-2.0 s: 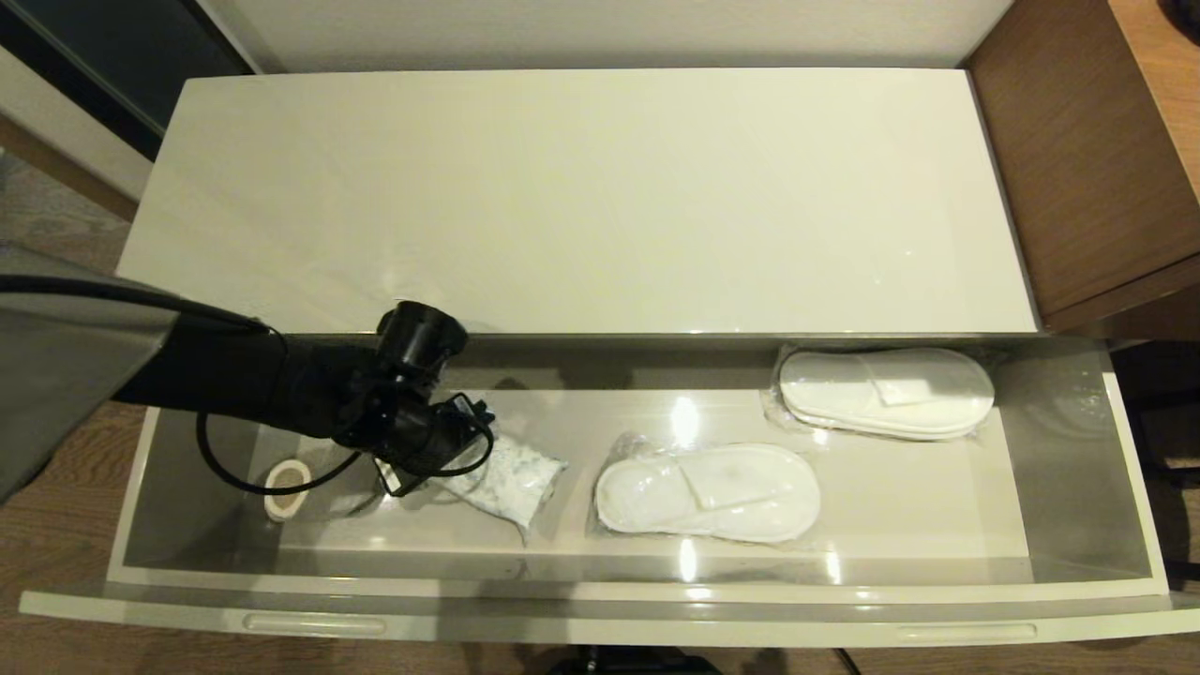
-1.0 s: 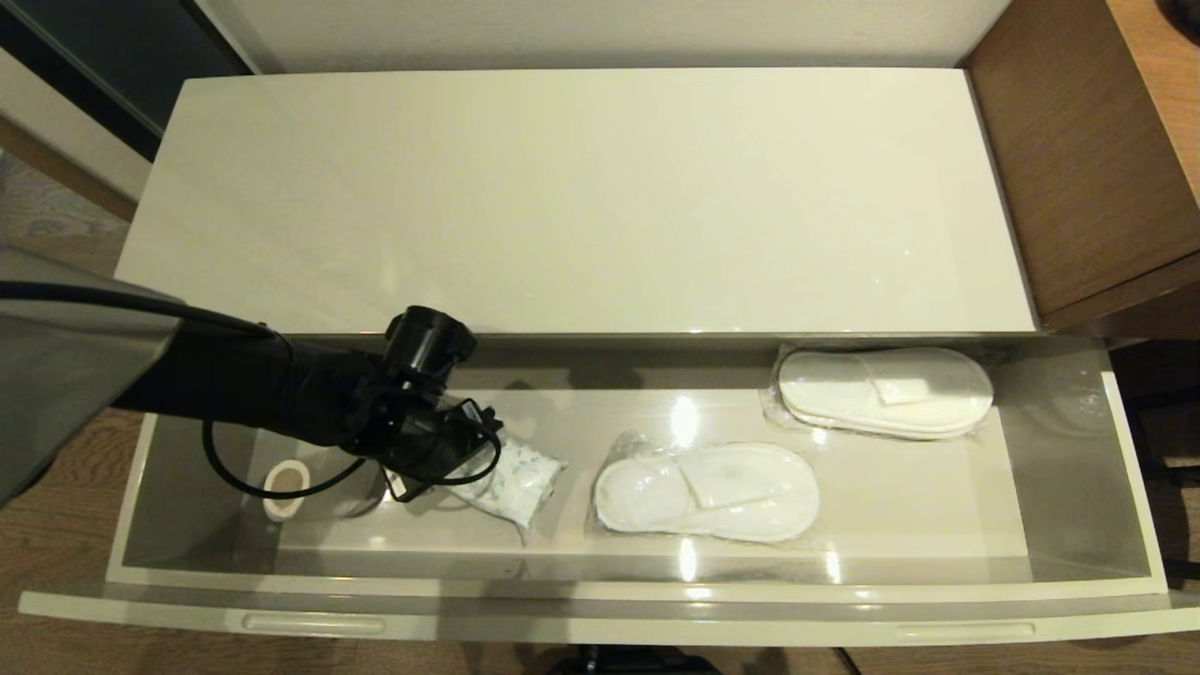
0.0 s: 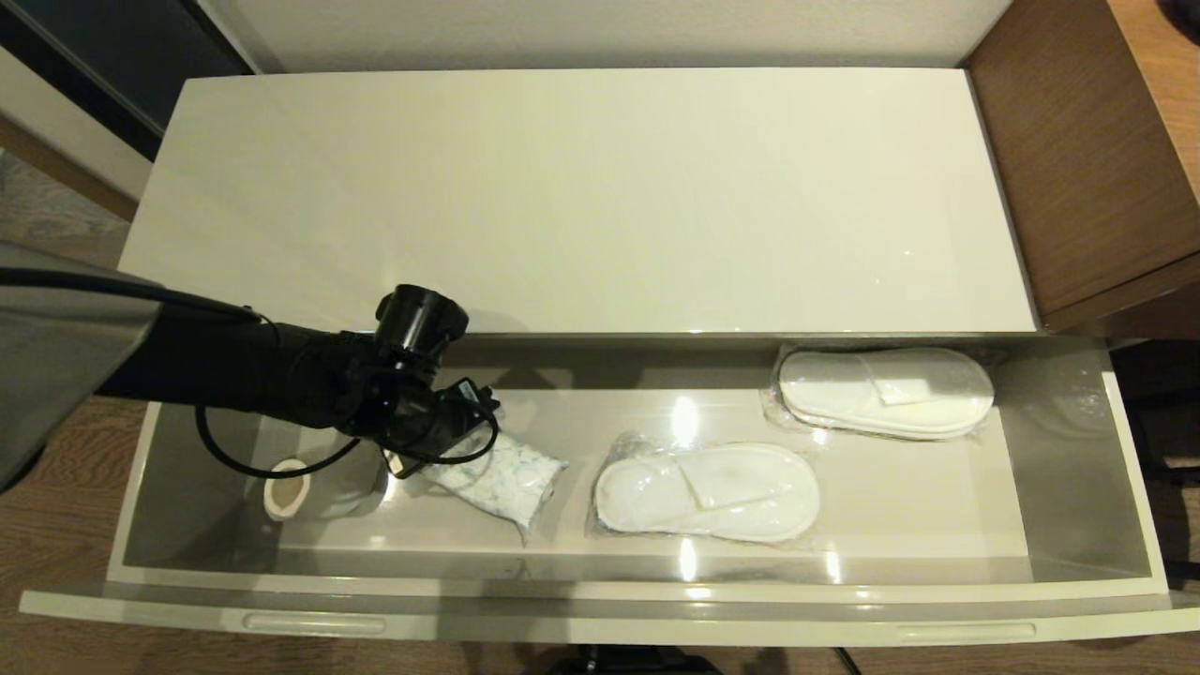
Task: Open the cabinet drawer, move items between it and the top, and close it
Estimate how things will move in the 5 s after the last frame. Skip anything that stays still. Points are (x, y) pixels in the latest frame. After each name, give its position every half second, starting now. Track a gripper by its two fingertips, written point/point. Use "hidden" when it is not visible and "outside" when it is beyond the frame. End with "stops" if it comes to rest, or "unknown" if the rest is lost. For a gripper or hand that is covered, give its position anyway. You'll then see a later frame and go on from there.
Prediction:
robot's left gripper: (425, 461)/(499, 413) (431, 440)/(502, 395) (419, 443)/(490, 396) (402, 461)/(480, 411) (382, 508)/(468, 455) (372, 552)/(465, 504) (367, 592)/(463, 550) (373, 557)/(461, 512) (366, 616)/(460, 584) (351, 653)/(449, 632) (388, 538)/(468, 490)

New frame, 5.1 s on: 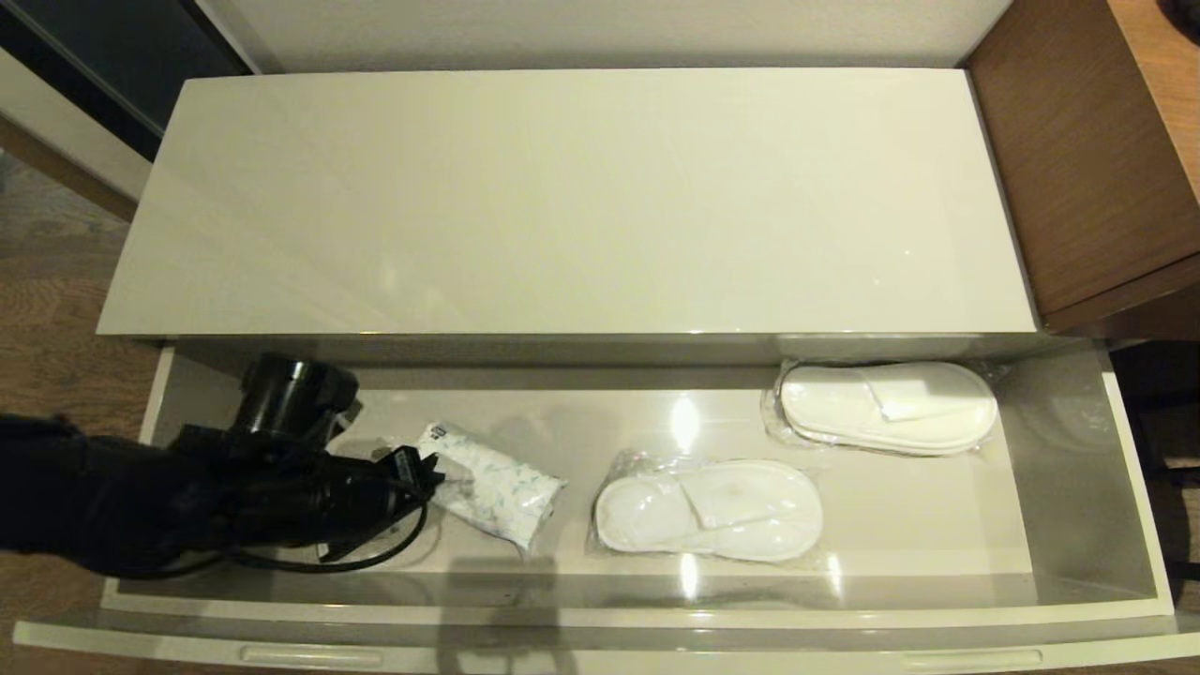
robot's left gripper: (393, 525)/(471, 478) (424, 482)/(490, 433) (428, 471)/(492, 420) (428, 463)/(492, 412) (408, 473)/(471, 421) (402, 479)/(464, 426) (405, 479)/(467, 426) (406, 478)/(468, 426) (408, 483)/(469, 431) (402, 499)/(464, 447) (397, 507)/(461, 454)

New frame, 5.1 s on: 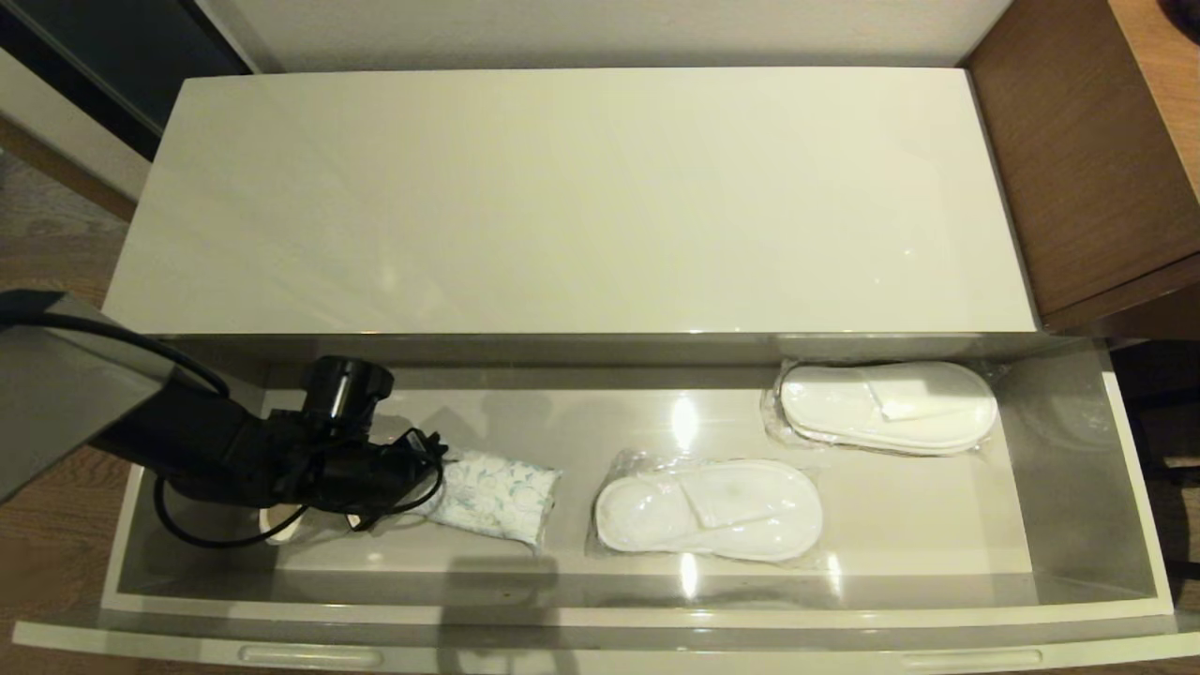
floral tissue pack: (476, 493) (477, 493) (478, 493) (478, 495) (477, 499) (478, 499) (472, 504) (469, 504) (463, 502) (457, 498) (450, 495)
robot's left gripper: (397, 507)/(460, 455) (399, 501)/(462, 449) (406, 497)/(468, 445) (410, 496)/(470, 445) (410, 501)/(469, 450) (411, 501)/(470, 450) (423, 492)/(457, 462) (425, 488)/(452, 465) (425, 486)/(451, 463) (420, 482)/(446, 459) (389, 472)/(417, 446)

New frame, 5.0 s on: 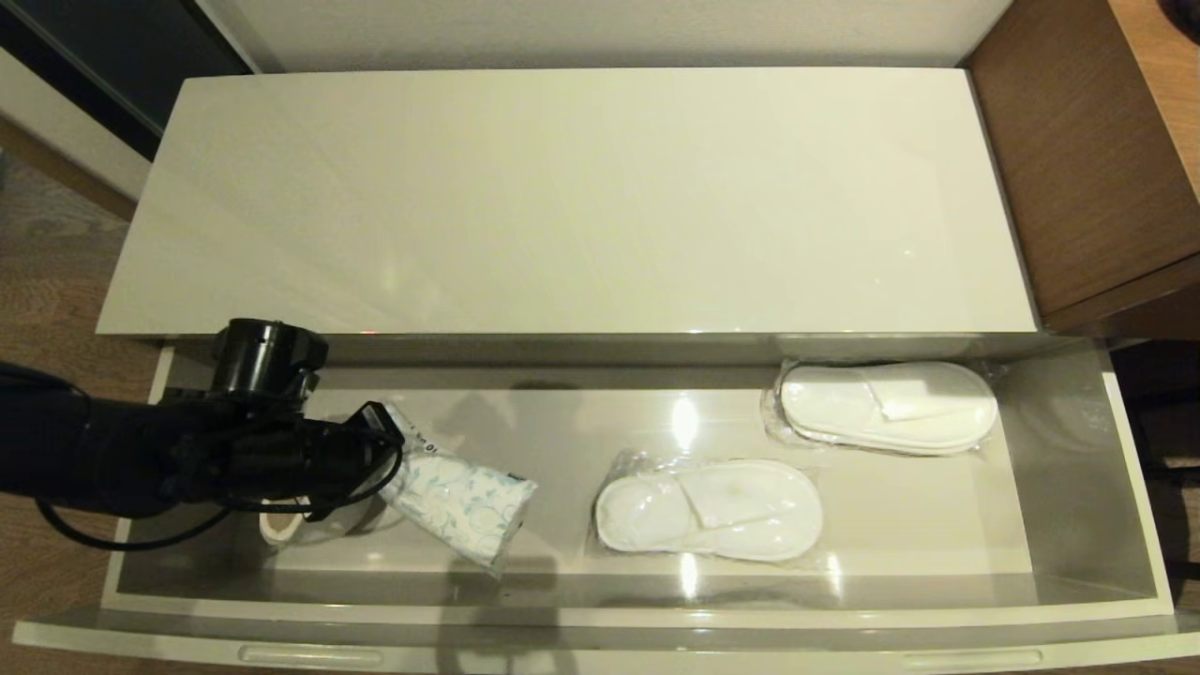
floral tissue pack: (450, 495) (388, 450) (327, 405) (344, 318) (353, 280) (356, 256) (354, 244) stops
robot's left gripper: (389, 472)/(417, 446) (325, 429)/(361, 403) (254, 367)/(299, 347) (261, 244)/(307, 230) (329, 250)/(367, 244) (347, 244)/(382, 238) (324, 207)/(362, 201) (297, 193)/(362, 182) (281, 176)/(367, 158) (242, 183)/(344, 163) (119, 292)/(142, 289)

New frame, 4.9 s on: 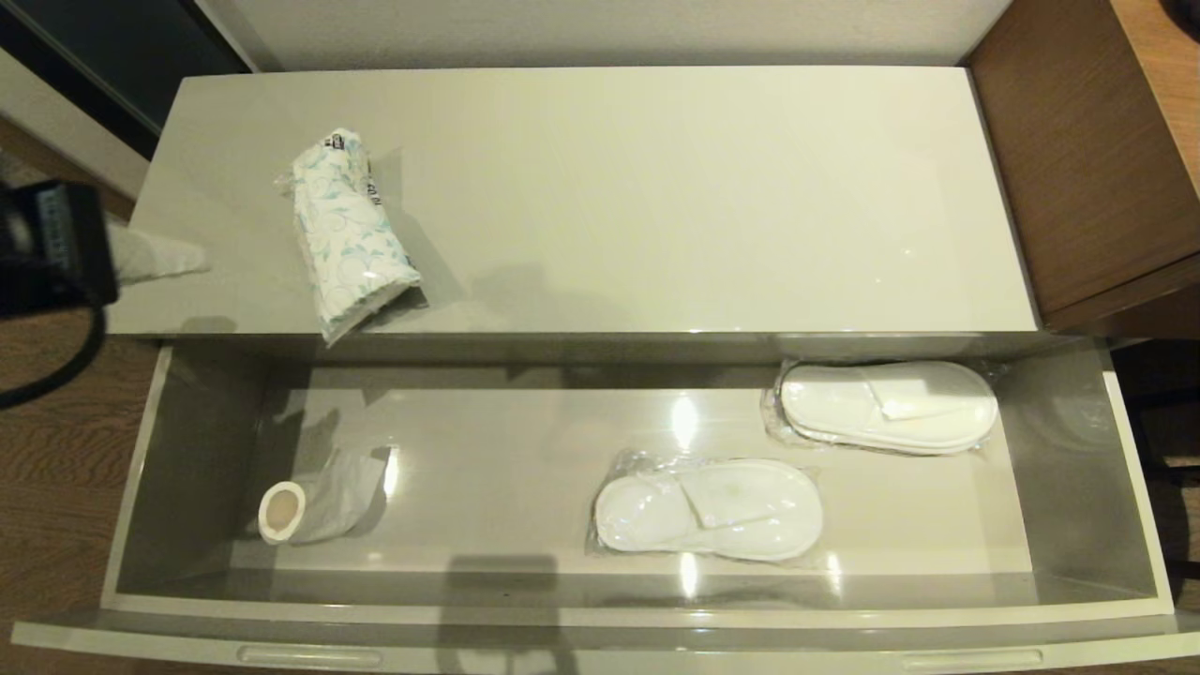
robot's left gripper: (145, 266)/(195, 258) outside outside outside outside outside outside outside outside outside outside
robot's right gripper: outside outside outside outside outside outside outside outside outside (1006, 487)/(1009, 486) outside

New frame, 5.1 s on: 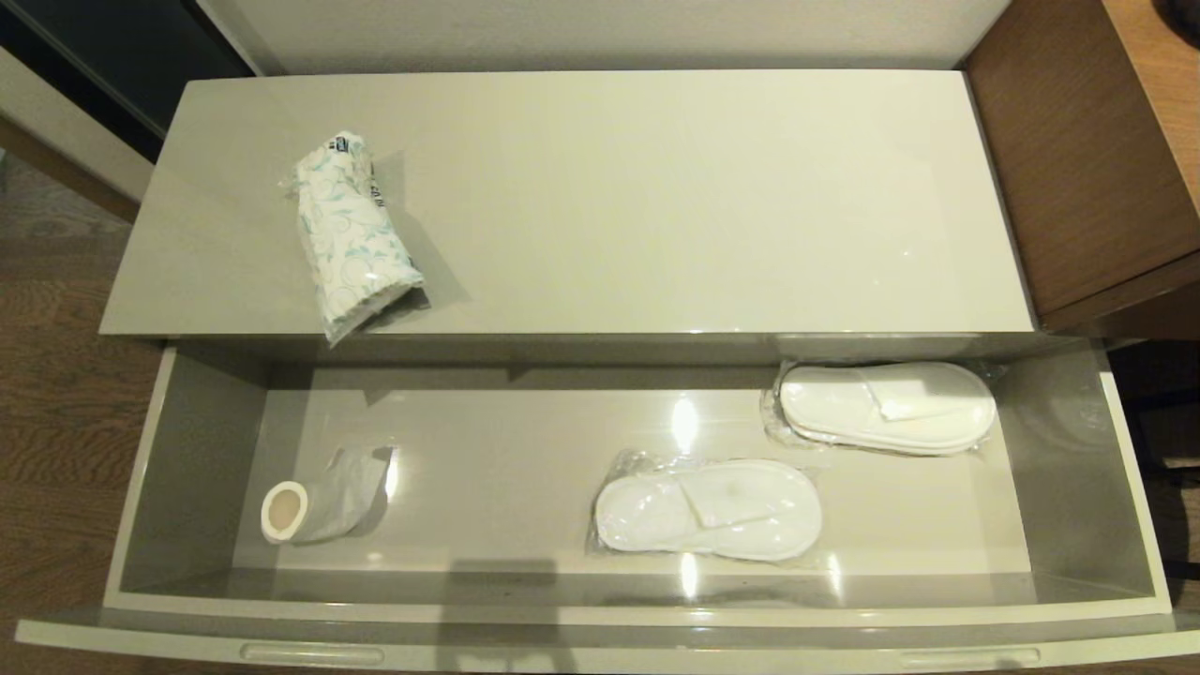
robot's left gripper: outside outside outside outside outside (200, 643)/(204, 643) outside outside outside outside (319, 651)/(323, 649)
robot's right gripper: outside outside outside outside outside (1159, 663)/(1162, 663) (1100, 673)/(1103, 673) outside outside outside outside

